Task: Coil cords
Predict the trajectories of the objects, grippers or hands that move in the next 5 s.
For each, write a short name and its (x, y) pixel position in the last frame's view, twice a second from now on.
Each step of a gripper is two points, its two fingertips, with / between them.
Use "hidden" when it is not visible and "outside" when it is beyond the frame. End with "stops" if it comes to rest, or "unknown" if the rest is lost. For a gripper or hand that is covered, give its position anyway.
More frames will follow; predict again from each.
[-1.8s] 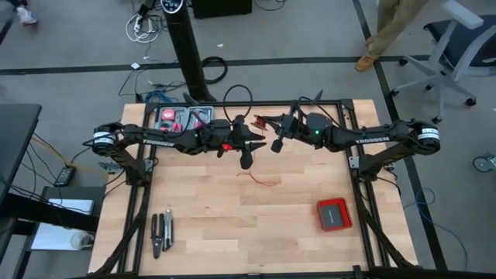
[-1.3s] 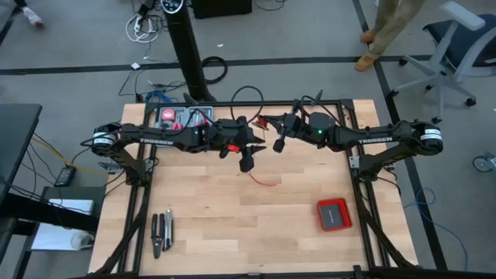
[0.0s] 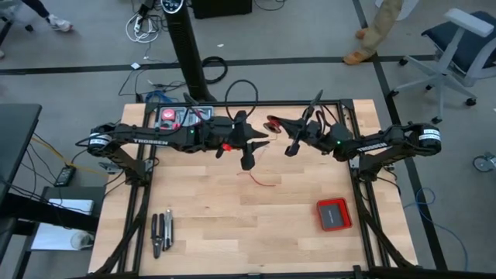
red wire spool: (273, 125) (272, 129) (271, 136) (269, 140) (270, 140) (268, 139) (265, 136) (262, 134) stops
robot's left gripper: (268, 136)/(269, 142) (263, 130)/(264, 135) (256, 127)/(257, 133) (259, 130)/(260, 136) (263, 136)/(263, 137) (263, 134)/(263, 134) (258, 134)/(258, 134) (255, 131)/(255, 131) (252, 126)/(252, 126) stops
robot's right gripper: (278, 119)/(278, 119) (277, 124)/(277, 124) (275, 131)/(275, 131) (274, 134)/(274, 134) (273, 136)/(273, 135) (273, 137)/(273, 135) (277, 133)/(277, 129) (278, 135)/(278, 131) (274, 146)/(273, 141) (265, 146)/(265, 141) (262, 145)/(262, 145)

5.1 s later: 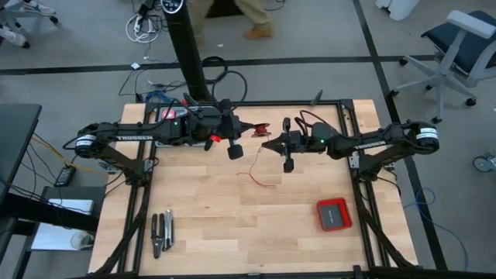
red wire spool: (261, 130) (263, 131) (270, 135) (273, 139) (272, 139) (270, 135) stops
robot's left gripper: (252, 125)/(252, 125) (253, 126)/(253, 126) (265, 129)/(265, 129) (266, 132)/(266, 132) (265, 134)/(265, 134) (263, 130)/(263, 130) stops
robot's right gripper: (262, 145)/(262, 145) (269, 134)/(269, 134) (266, 138)/(266, 136) (280, 144)/(280, 138) (285, 145)/(286, 137) (285, 149)/(284, 140) (278, 148)/(279, 139) (280, 145)/(280, 137) (279, 143)/(280, 135) (274, 143)/(274, 135) (273, 137)/(273, 137)

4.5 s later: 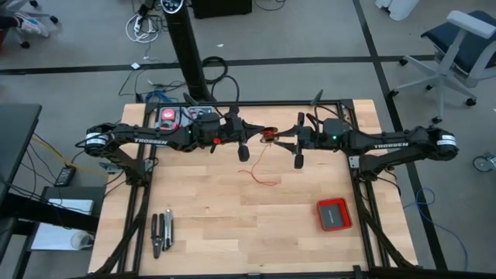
red wire spool: (269, 135) (270, 134) (271, 133) (271, 131) (269, 130) (267, 129) (263, 130) (264, 133) (264, 139) (263, 145) (263, 151)
robot's left gripper: (264, 128)/(264, 128) (264, 128)/(264, 128) (258, 122)/(260, 128) (254, 130)/(256, 137) (263, 138)/(264, 145) (266, 137)/(267, 144) (265, 136)/(267, 142) (262, 139)/(262, 139) (252, 139)/(252, 139) (253, 141)/(253, 141) (259, 140)/(259, 140)
robot's right gripper: (274, 143)/(274, 135) (273, 137)/(273, 137) (274, 137)/(274, 137) (277, 136)/(277, 136) (274, 133)/(274, 133) (272, 134)/(272, 134) (269, 136)/(269, 136) (269, 137)/(269, 137) (272, 141)/(272, 141) (273, 145)/(273, 145) (270, 155)/(270, 155)

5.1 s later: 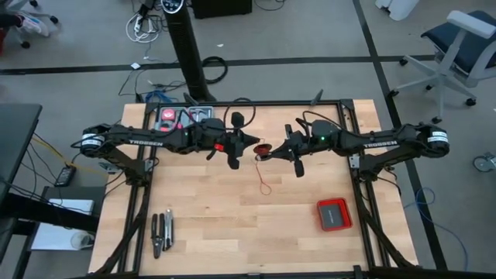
red wire spool: (263, 152) (261, 157) (260, 162) (264, 164) (269, 165) (270, 164) (269, 162) (268, 160) stops
robot's left gripper: (259, 140)/(259, 140) (261, 145)/(261, 145) (264, 142)/(263, 147) (268, 141)/(268, 146) (270, 147)/(270, 152) (271, 148)/(270, 153) (272, 155)/(271, 160) (273, 151)/(273, 157) stops
robot's right gripper: (269, 156)/(269, 156) (266, 162)/(266, 162) (267, 165)/(267, 165) (273, 171)/(273, 171) (277, 167)/(277, 167) (277, 164)/(277, 164) (278, 164)/(278, 164) (276, 162)/(276, 162) stops

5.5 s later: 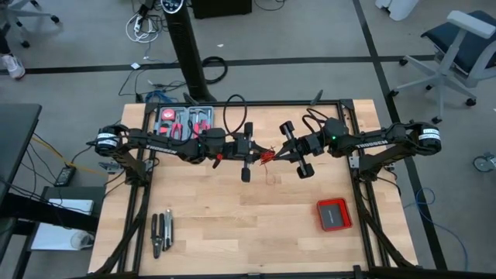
thin red wire: (267, 170) (268, 172) (265, 156) (264, 156) (263, 158) (262, 163) (262, 168) (261, 170) (260, 170) stops
robot's left gripper: (274, 154)/(274, 154) (274, 157)/(274, 157) (274, 146)/(274, 146) (274, 149)/(274, 149) (276, 145)/(276, 145) (274, 153)/(274, 153) (269, 162)/(269, 162) (262, 163)/(262, 163) stops

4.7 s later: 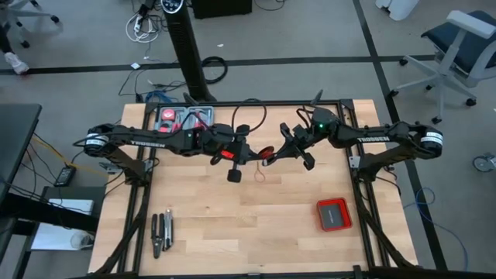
red wire spool: (267, 156) (267, 149) (267, 143) (267, 139) (266, 142) (266, 143) (266, 143) (266, 143) (266, 143) (266, 143) (265, 151)
thin red wire: (259, 169) (257, 166) (256, 164) (257, 162) (261, 161) (258, 160) (256, 160) (254, 161) (252, 162) (248, 164) (253, 161)
robot's left gripper: (261, 158)/(261, 158) (263, 166)/(263, 166) (258, 150)/(258, 151) (267, 149)/(269, 155) (269, 144)/(271, 150) (272, 147)/(273, 153) (272, 150)/(272, 151) (269, 151)/(269, 151) (256, 154)/(256, 154) (250, 150)/(250, 150) (252, 140)/(252, 140)
robot's right gripper: (274, 158)/(274, 158) (282, 155)/(282, 155) (277, 146)/(277, 146) (274, 142)/(274, 142) (273, 145)/(273, 145) (272, 146)/(272, 146) (272, 147)/(272, 147) (272, 148)/(272, 148) (273, 146)/(273, 146) (273, 146)/(273, 146) (273, 156)/(273, 156)

